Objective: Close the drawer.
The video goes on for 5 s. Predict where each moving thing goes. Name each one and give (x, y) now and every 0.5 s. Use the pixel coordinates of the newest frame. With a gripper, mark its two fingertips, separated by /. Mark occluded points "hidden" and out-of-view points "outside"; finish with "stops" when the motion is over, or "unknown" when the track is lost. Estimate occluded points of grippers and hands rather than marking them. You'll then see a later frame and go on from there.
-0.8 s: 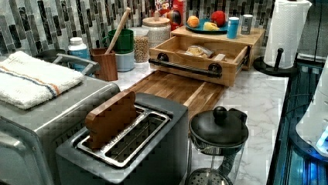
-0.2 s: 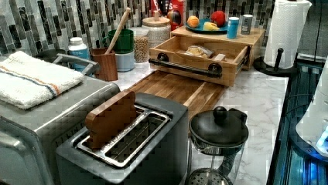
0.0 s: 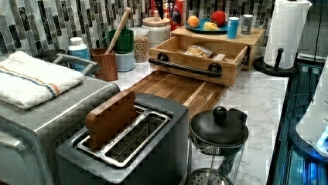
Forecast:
wooden drawer with black handle: (198, 59) (198, 59) (198, 59) (198, 59) (198, 59) (199, 58) (199, 58) (201, 57) (204, 54) (209, 52) (210, 51)
black robot gripper: (161, 19)/(171, 16) (153, 22)/(173, 20) (155, 38)/(166, 36) (155, 56)/(158, 55) (161, 64)/(163, 62) (170, 68)/(172, 67) (178, 73)/(180, 72) (182, 72)/(184, 71) (185, 66)/(187, 65) (192, 59)/(194, 58) (194, 58)/(196, 57)

